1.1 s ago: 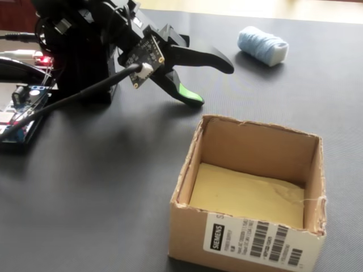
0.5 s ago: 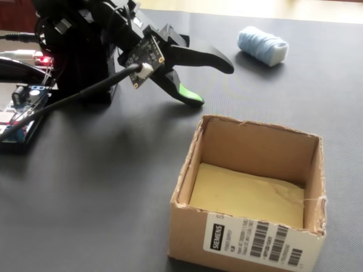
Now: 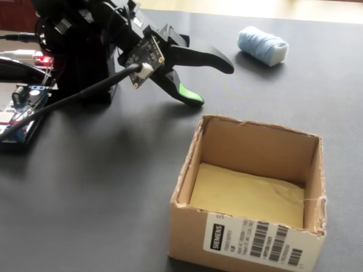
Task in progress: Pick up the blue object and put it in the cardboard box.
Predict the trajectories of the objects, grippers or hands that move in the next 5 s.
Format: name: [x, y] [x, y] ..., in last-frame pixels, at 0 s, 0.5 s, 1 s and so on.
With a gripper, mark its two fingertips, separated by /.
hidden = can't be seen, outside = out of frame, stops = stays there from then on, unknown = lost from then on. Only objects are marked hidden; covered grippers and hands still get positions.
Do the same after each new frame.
light blue yarn spool: [263, 46] [263, 46] [263, 46] [263, 46] [263, 46] [263, 46] [263, 46] [263, 46] [265, 46] [267, 47] [268, 37]
black robot gripper: [202, 104]/[232, 71] [202, 104]/[232, 71] [202, 104]/[232, 71] [202, 104]/[232, 71] [200, 89]/[225, 53] [189, 73]/[212, 33] [206, 50]/[231, 15] [228, 47]/[256, 20] [240, 54]/[264, 30] [250, 55]/[268, 34] [252, 45]/[272, 22]

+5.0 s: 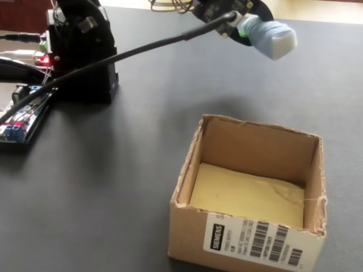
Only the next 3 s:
light blue yarn spool: [268, 37] [271, 37] [272, 121] [272, 205] [276, 206] stops
black robot gripper: [252, 45]/[272, 22] [255, 41]/[282, 15] [266, 67]/[288, 42] [278, 92]/[294, 69] [270, 71]/[300, 24] [222, 90]/[247, 50] [203, 103]/[233, 70]

